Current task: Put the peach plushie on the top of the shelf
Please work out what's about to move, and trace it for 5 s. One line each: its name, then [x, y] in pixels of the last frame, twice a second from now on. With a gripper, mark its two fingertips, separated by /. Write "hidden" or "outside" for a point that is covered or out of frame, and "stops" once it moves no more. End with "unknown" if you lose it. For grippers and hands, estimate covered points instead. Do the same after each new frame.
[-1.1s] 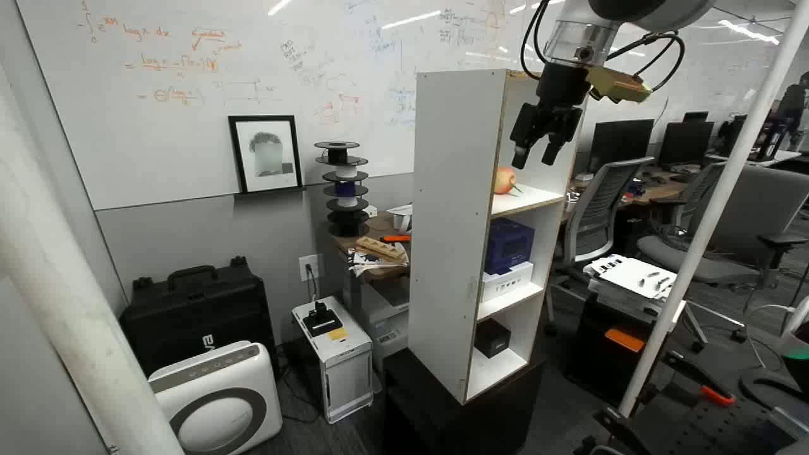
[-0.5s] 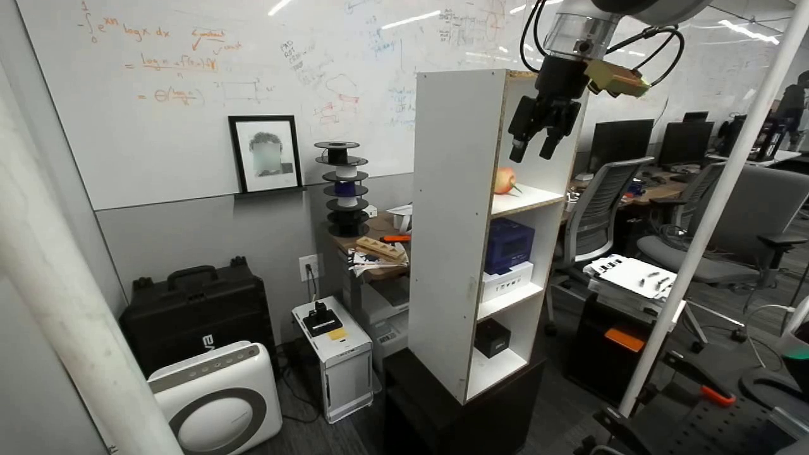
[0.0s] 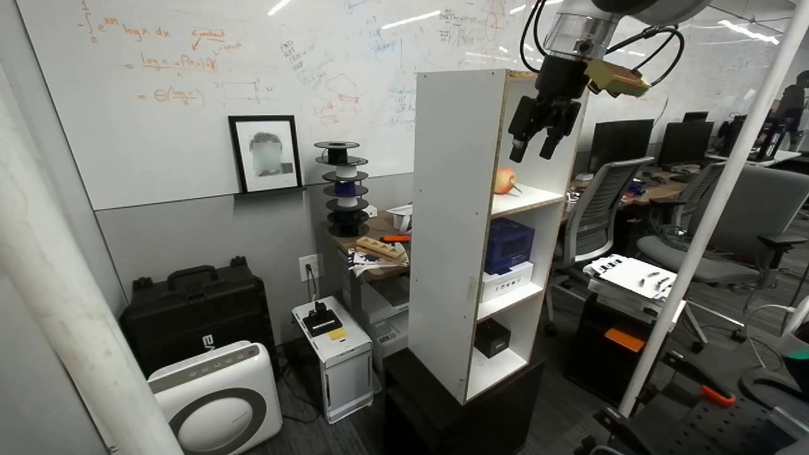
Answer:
gripper: [543, 158]/[516, 161] [563, 170]/[536, 174] [596, 166]/[570, 174] [565, 169]/[539, 176] [535, 173]/[509, 178] [524, 173]/[498, 176] [527, 168]/[501, 170] [521, 173]/[494, 172] [513, 177]/[490, 175] [508, 177]/[488, 176] [514, 182]/[493, 180]

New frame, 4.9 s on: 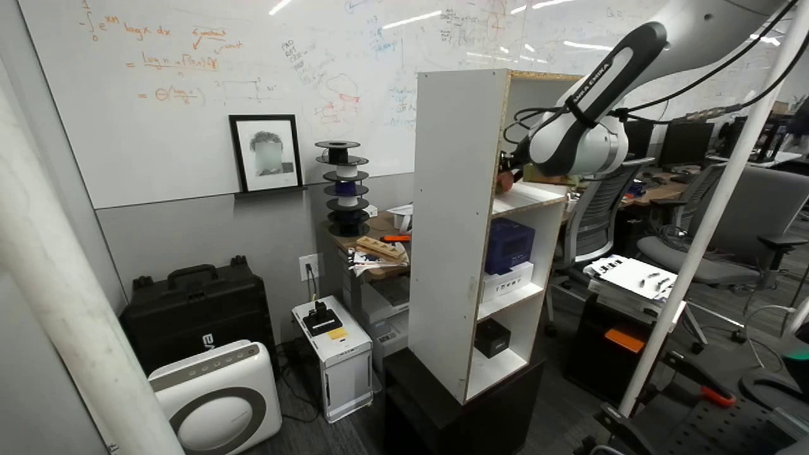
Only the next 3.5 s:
peach plushie: [502, 179] [535, 190] [564, 116] [584, 33] [552, 25] [528, 53] [524, 55] [521, 56]
gripper: [511, 180]/[490, 179] [546, 189]/[523, 188] [586, 153]/[561, 151] [602, 30]/[576, 22] [563, 28]/[538, 18] [545, 40]/[514, 29] [547, 33]/[513, 20] [604, 59]/[564, 52]

